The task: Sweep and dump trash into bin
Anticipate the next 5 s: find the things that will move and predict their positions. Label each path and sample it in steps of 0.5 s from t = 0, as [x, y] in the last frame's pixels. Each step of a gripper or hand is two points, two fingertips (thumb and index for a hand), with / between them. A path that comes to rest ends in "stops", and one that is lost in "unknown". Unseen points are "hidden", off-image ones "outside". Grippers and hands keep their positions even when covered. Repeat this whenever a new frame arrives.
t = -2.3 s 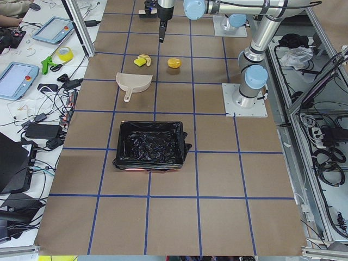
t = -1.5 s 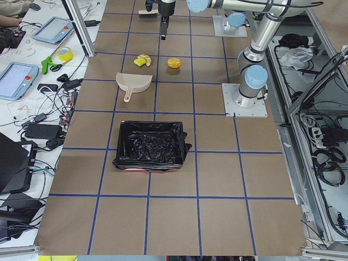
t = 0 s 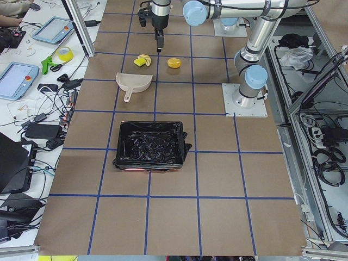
beige hand brush: [151, 13] hidden hidden hidden [145, 9] [145, 20] [146, 32] [146, 41] [146, 47] stops
robot's left gripper: [159, 51]/[157, 40] [153, 61]/[145, 50] [150, 69]/[137, 61] [143, 80]/[129, 75] [138, 86]/[124, 82] [134, 92]/[119, 88] [133, 95]/[119, 92] [133, 97]/[119, 94] [130, 97]/[123, 96] stops
robot's right gripper: [168, 13]/[166, 6] [168, 12]/[167, 8] [167, 10]/[166, 8] [164, 5]/[164, 3] [159, 4]/[158, 2] [157, 16]/[157, 13] [160, 32]/[160, 29] [162, 43]/[162, 40] [161, 48]/[161, 45] stops

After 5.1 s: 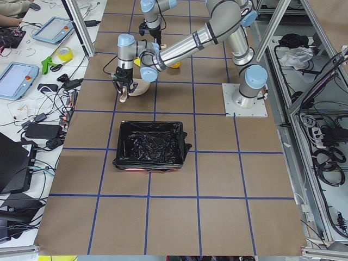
beige hand brush: [146, 49] [145, 51] [145, 53] [144, 56] [142, 64] [140, 72] [139, 76] [139, 76] [146, 73] [159, 68] [153, 73]
yellow sponge: [140, 62] [140, 62] [139, 63] [139, 65] [139, 73] [140, 81] [140, 85] stops
robot's right gripper: [160, 50]/[161, 47] [161, 52]/[161, 49] [160, 53]/[161, 50] [160, 56]/[161, 53] [158, 63]/[159, 61] [156, 70]/[157, 68] [155, 75]/[156, 73] [154, 73]/[155, 71] [166, 65]/[167, 63] [173, 70]/[174, 67] [169, 76]/[171, 74]

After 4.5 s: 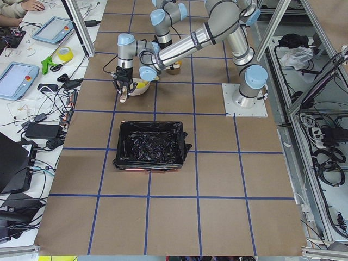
beige dustpan: [133, 88] [133, 88] [133, 88] [133, 88] [134, 86] [135, 84] [136, 82] [144, 83] [152, 84] [156, 84] [158, 84]
beige hand brush: [159, 68] [153, 73] [146, 74] [140, 74] hidden hidden hidden hidden hidden hidden hidden
yellow sponge: [140, 85] [140, 85] [139, 86] [139, 86] [139, 85] [139, 83] [140, 82] [146, 83] [152, 83] [156, 84] [159, 84]
curved croissant: hidden [146, 81] [145, 81] [145, 82] hidden hidden hidden hidden [165, 77] [168, 78] [172, 78]
robot's left gripper: [127, 98]/[122, 98] [127, 98]/[122, 97] [128, 98]/[122, 98] [128, 98]/[122, 97] [127, 98]/[122, 97] [128, 97]/[122, 96] [130, 95]/[125, 94] [137, 95]/[132, 94] [148, 95]/[143, 95] [154, 95]/[148, 95] [158, 96]/[153, 96]
robot's right gripper: [173, 70]/[174, 68] [169, 76]/[170, 74] [159, 78]/[160, 76] [155, 74]/[156, 72] [161, 64]/[163, 62] [179, 55]/[179, 53] [189, 50]/[189, 47] [194, 49]/[195, 46] [201, 50]/[201, 47] [204, 51]/[204, 48] [206, 53]/[207, 51]

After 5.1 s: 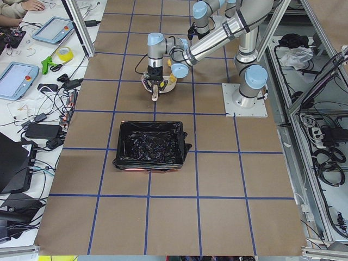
beige dustpan: [159, 84] [159, 84] [159, 84] [158, 85] [158, 85] [158, 85] [158, 85] [157, 84] [157, 83] [155, 82] [149, 78]
beige hand brush: hidden hidden hidden hidden [174, 68] [169, 70] [164, 72] [158, 63] [151, 49] [146, 36] [145, 22]
yellow sponge: [160, 84] [160, 84] [160, 84] [159, 85] [159, 85] [159, 85] [159, 86] [159, 85] [158, 84] [157, 82] [153, 78]
curved croissant: [172, 78] [172, 79] [172, 79] [171, 79] [171, 79] [171, 80] [171, 80] [170, 79] [170, 78] [168, 76] [164, 71]
orange oval bread roll: [174, 63] [174, 63] [171, 66] [167, 69] [164, 72] [161, 76] [159, 79] hidden hidden hidden hidden
robot's left gripper: [158, 96]/[153, 96] [158, 97]/[153, 96] [157, 97]/[152, 96] [157, 97]/[152, 97] [157, 97]/[152, 97] [157, 97]/[152, 97] [157, 97]/[152, 97] [157, 97]/[152, 97] [155, 97]/[150, 96] [154, 91]/[149, 91] [149, 89]/[144, 89]
robot's right gripper: [206, 54]/[207, 51] [207, 56]/[207, 53] [203, 62]/[205, 60] [195, 71]/[196, 68] [189, 76]/[190, 73] [184, 79]/[185, 77] [182, 79]/[182, 76] [177, 71]/[177, 68] [170, 51]/[170, 48] [160, 27]/[160, 24] [158, 12]/[159, 9]

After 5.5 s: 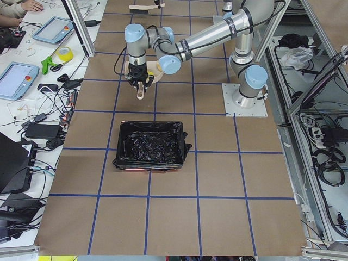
beige dustpan: [144, 74] [151, 88] [156, 102] [158, 116] [158, 128] [156, 142] [150, 150] [143, 150] [140, 149] [133, 149] [129, 146]
yellow sponge: [148, 74] [152, 89] [156, 103] [157, 117] [156, 130] [152, 143] [145, 148] [138, 145] [136, 141] [132, 142] [130, 140]
curved croissant: [160, 66] [167, 78] [174, 92] [179, 106] [181, 119] [178, 134] [171, 143] [165, 146] [169, 147] [172, 148] [172, 148]
orange oval bread roll: hidden hidden [152, 104] [151, 110] [151, 123] [147, 136] [142, 141] [141, 138] [154, 141] [151, 137] [150, 136]
robot's left gripper: [144, 93]/[139, 93] [145, 106]/[138, 105] [147, 123]/[141, 122] [146, 136]/[139, 134] [143, 150]/[136, 147] [136, 165]/[130, 162] [130, 169]/[123, 166] [121, 163]/[115, 159] [117, 158]/[111, 153] [112, 154]/[106, 149] [104, 139]/[99, 134]
robot's right gripper: [160, 9]/[160, 7] [161, 10]/[161, 8] [163, 10]/[163, 8] [163, 10]/[163, 8] [162, 11]/[162, 7] [158, 7]/[158, 0] outside outside outside outside outside

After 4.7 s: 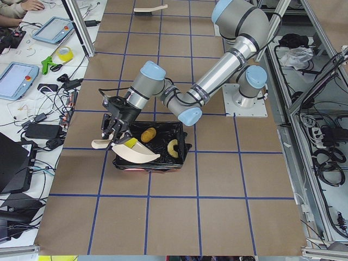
beige dustpan: [130, 150] [128, 145] [125, 140] [123, 137] [123, 136] [123, 135] [124, 134] [124, 133] [123, 133] [123, 129] [123, 123]
yellow sponge: [130, 142] [130, 139] [129, 135] [128, 133] [129, 133] [129, 132] [130, 132] [130, 133] [130, 134] [132, 140] [134, 147]
human hand: [39, 3]/[45, 7] [39, 3]/[45, 7] [39, 4]/[45, 7] [39, 4]/[44, 7] [38, 4]/[43, 7] [38, 4]/[43, 7] [38, 3]/[43, 7] [38, 3]/[43, 7] [38, 4]/[43, 7] [37, 11]/[41, 16] [37, 19]/[37, 26]
robot's left gripper: [108, 151]/[102, 145] [103, 135]/[98, 130] [101, 129]/[97, 124] [99, 127]/[94, 122] [98, 121]/[94, 116] [101, 121]/[97, 116] [102, 120]/[98, 116] [101, 118]/[97, 114] [101, 116]/[97, 112] [103, 115]/[100, 112] [104, 111]/[101, 108]

